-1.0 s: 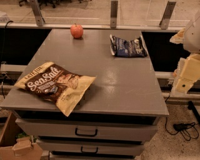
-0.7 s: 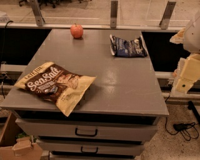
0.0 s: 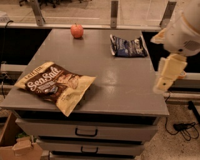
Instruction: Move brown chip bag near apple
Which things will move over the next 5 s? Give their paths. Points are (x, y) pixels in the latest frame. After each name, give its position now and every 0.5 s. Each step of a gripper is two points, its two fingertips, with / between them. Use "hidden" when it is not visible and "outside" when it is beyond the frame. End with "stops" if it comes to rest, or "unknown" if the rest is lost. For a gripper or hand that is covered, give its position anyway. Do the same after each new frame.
brown chip bag: (56, 87) (56, 87) (56, 87) (56, 87) (56, 87) (56, 87) (54, 84) (59, 79) (67, 69) (71, 63) (84, 44)
robot gripper: (157, 92)/(152, 41) (119, 91)/(111, 41) (107, 91)/(98, 42) (92, 99)/(86, 50) (81, 103)/(78, 58) (73, 105)/(72, 66) (68, 103)/(70, 74) (72, 93)/(74, 78) (80, 81)/(82, 71) (83, 75)/(85, 65) (95, 57)/(96, 47)

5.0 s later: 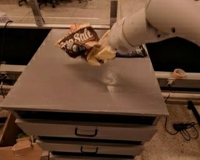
brown chip bag: (84, 44) (94, 28) (100, 20) (105, 17) (110, 13) (109, 19) (108, 25) (105, 29) (99, 30) (99, 32) (99, 32)
blue chip bag: (129, 47) (129, 47) (129, 47) (129, 47) (129, 47) (129, 47) (129, 48) (128, 48) (125, 48) (123, 49) (122, 49)
robot gripper: (95, 57)/(96, 47) (103, 41)/(105, 31) (108, 32)/(109, 24) (111, 28)/(111, 21) (114, 23)/(113, 17) (113, 28)/(112, 22) (111, 33)/(110, 27) (108, 37)/(107, 31) (101, 39)/(100, 32) (95, 46)/(101, 28) (97, 46)/(105, 26)

